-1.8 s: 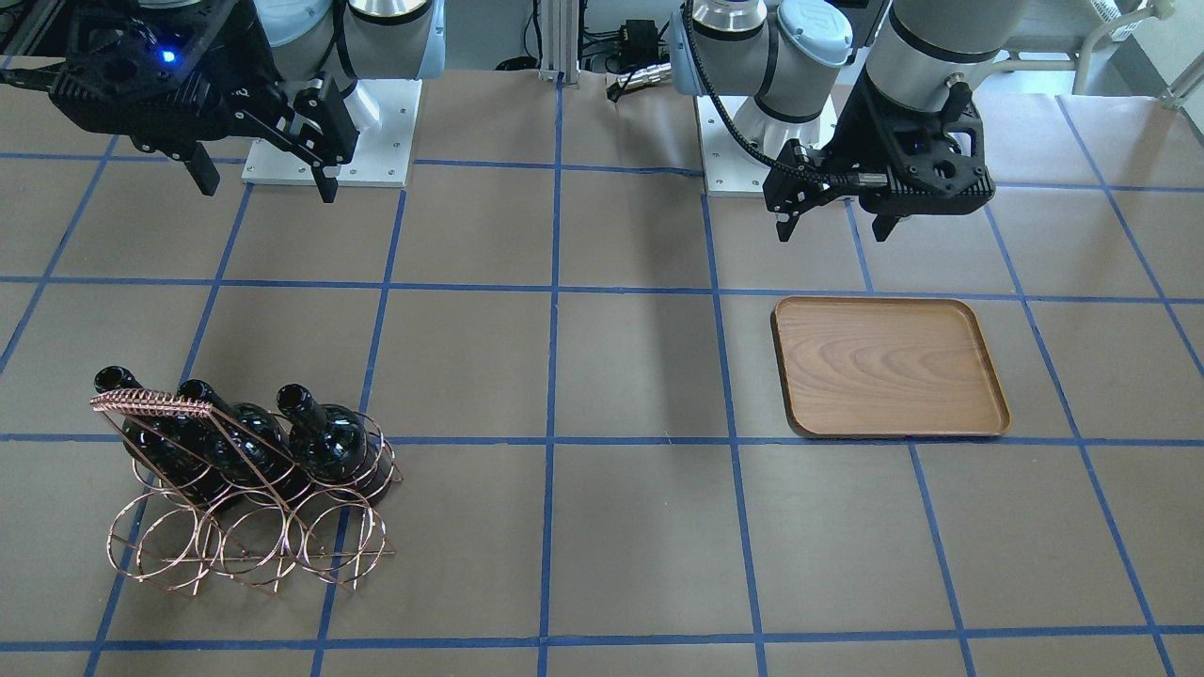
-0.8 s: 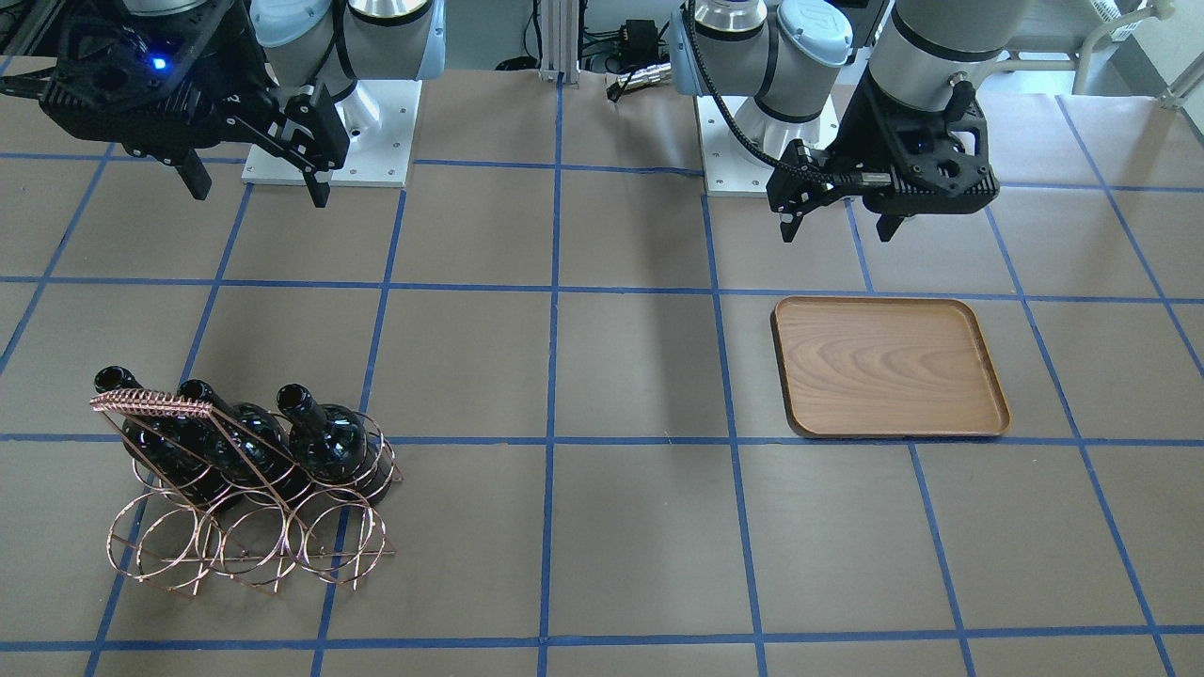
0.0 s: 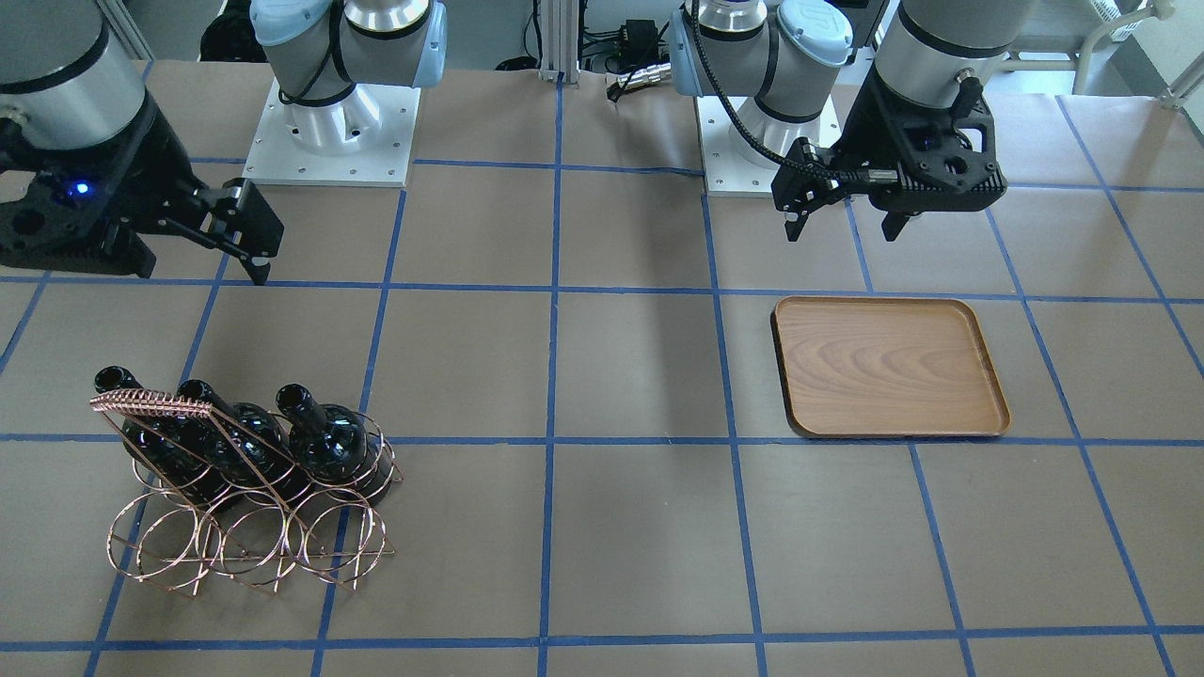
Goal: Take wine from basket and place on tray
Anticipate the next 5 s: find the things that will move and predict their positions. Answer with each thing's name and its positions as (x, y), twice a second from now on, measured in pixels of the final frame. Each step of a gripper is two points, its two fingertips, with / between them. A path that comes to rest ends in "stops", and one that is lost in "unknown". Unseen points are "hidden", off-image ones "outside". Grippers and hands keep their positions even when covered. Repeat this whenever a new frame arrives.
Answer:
dark wine bottle: (246, 442) (246, 442) (246, 442) (246, 440) (245, 435) (243, 430) (236, 395) (250, 330) (334, 293) (459, 310) (574, 331)
robot's left gripper: (883, 234)/(794, 235) (895, 237)/(807, 238) (947, 238)/(861, 244) (1002, 230)/(914, 245) (1026, 238)/(941, 254) (1042, 240)/(961, 258) (1049, 239)/(968, 257) (1050, 234)/(969, 253) (1067, 233)/(985, 250) (1084, 232)/(1002, 248) (1104, 231)/(1024, 247)
robot's right gripper: (257, 277)/(150, 269) (248, 345)/(148, 338) (251, 380)/(154, 373) (247, 399)/(163, 393) (228, 407)/(184, 403) (216, 402)/(181, 399) (169, 334)/(129, 330) (198, 247)/(159, 242) (308, 222)/(274, 217) (465, 253)/(435, 245) (599, 271)/(572, 261)

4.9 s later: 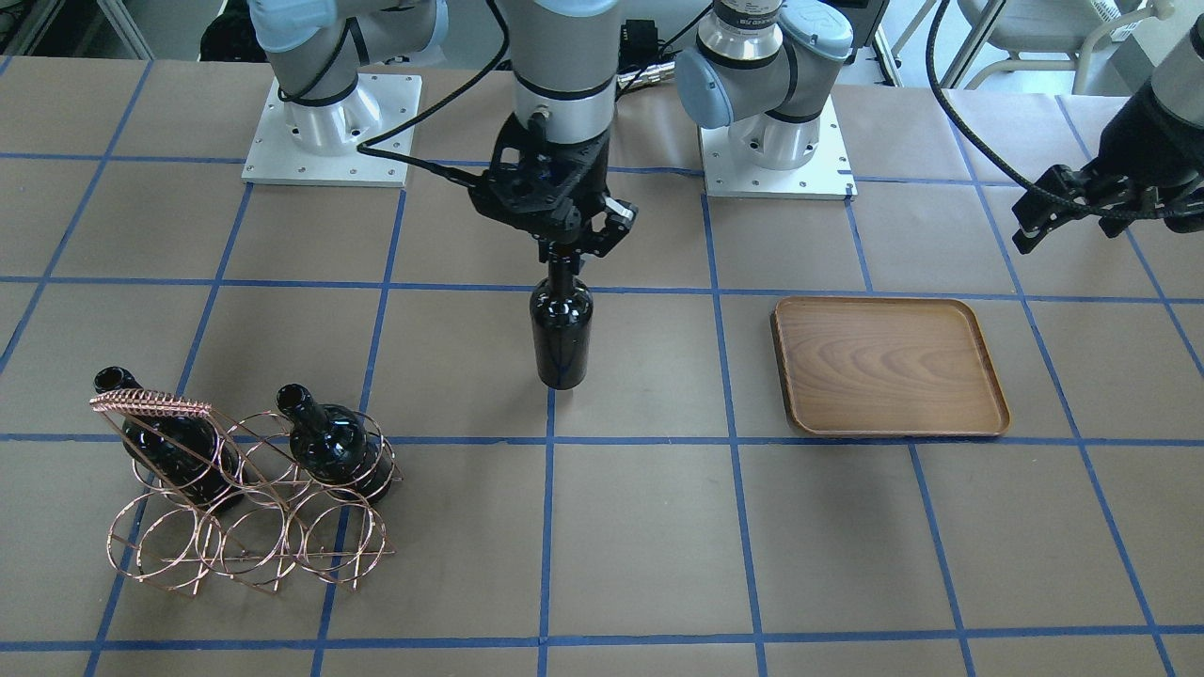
dark wine bottle: (561, 327) (624, 343) (687, 359) (705, 366) (708, 369) stops
robot's left gripper: (1102, 232)/(1022, 247) (1104, 232)/(1024, 247) (1104, 232)/(1024, 247) (1103, 232)/(1024, 247) (1103, 233)/(1023, 247) (1092, 230)/(1011, 244) (1011, 242)/(923, 247) (863, 241)/(774, 241) (800, 282)/(717, 282) (780, 318)/(702, 318) (764, 336)/(707, 336)
robot's right gripper: (573, 268)/(545, 258) (673, 287)/(646, 275) (715, 304)/(689, 292) (724, 310)/(698, 298) (739, 314)/(687, 291) (735, 318)/(659, 282) (606, 278)/(519, 248) (408, 217)/(312, 201) (349, 199)/(247, 188) (335, 192)/(230, 181) (335, 188)/(229, 177)

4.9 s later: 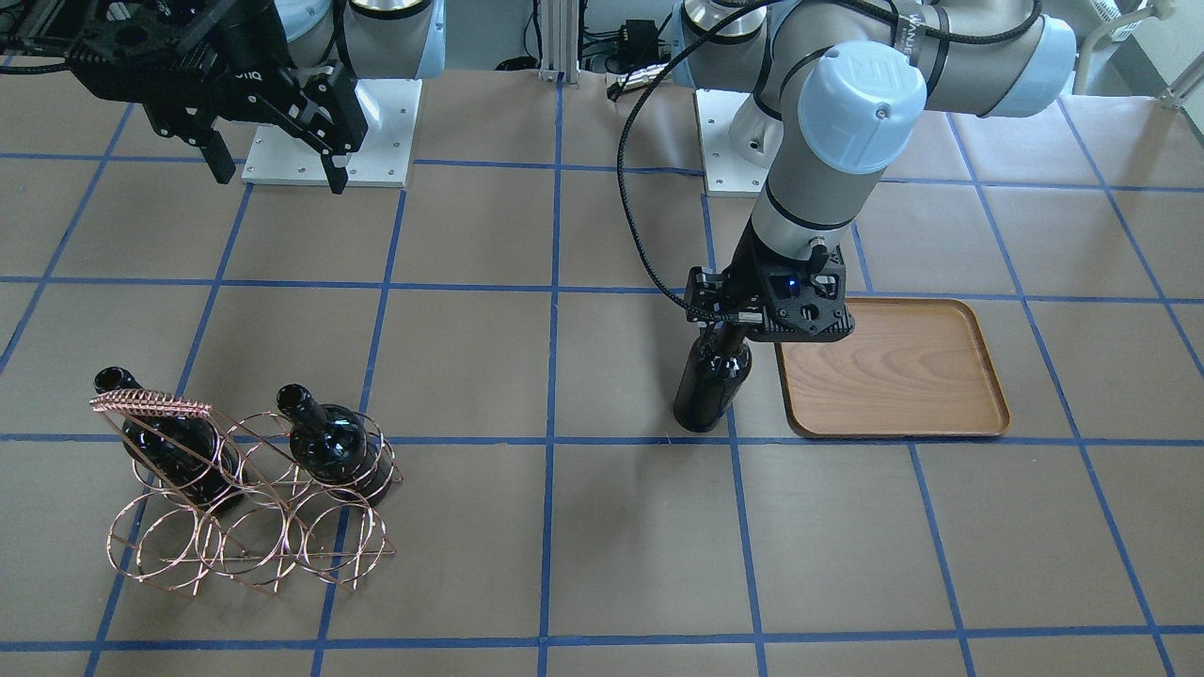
dark wine bottle: (713, 374) (713, 374) (713, 374) (713, 374) (708, 375) (718, 375) (778, 369) (834, 355) (888, 335) (913, 330) (920, 335)
robot's left gripper: (771, 333)/(703, 333) (761, 339)/(709, 338) (761, 335)/(709, 334) (759, 327)/(708, 326) (745, 332)/(712, 331) (740, 331)/(714, 330) (802, 326)/(774, 325) (885, 301)/(857, 299) (945, 282)/(918, 279) (986, 283)/(960, 280) (982, 291)/(957, 288)

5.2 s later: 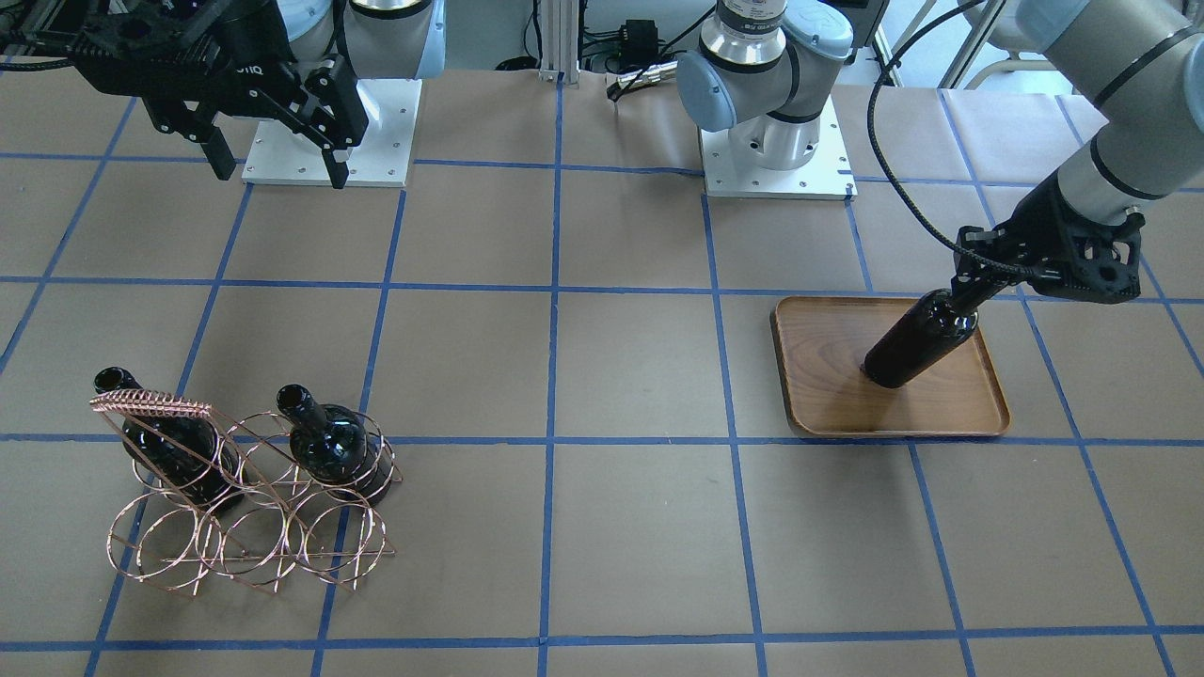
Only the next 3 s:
robot's left gripper: (980, 292)/(955, 289) (982, 294)/(955, 291) (1003, 277)/(938, 275) (954, 260)/(873, 266) (890, 250)/(802, 250) (844, 223)/(753, 216) (842, 203)/(750, 195)

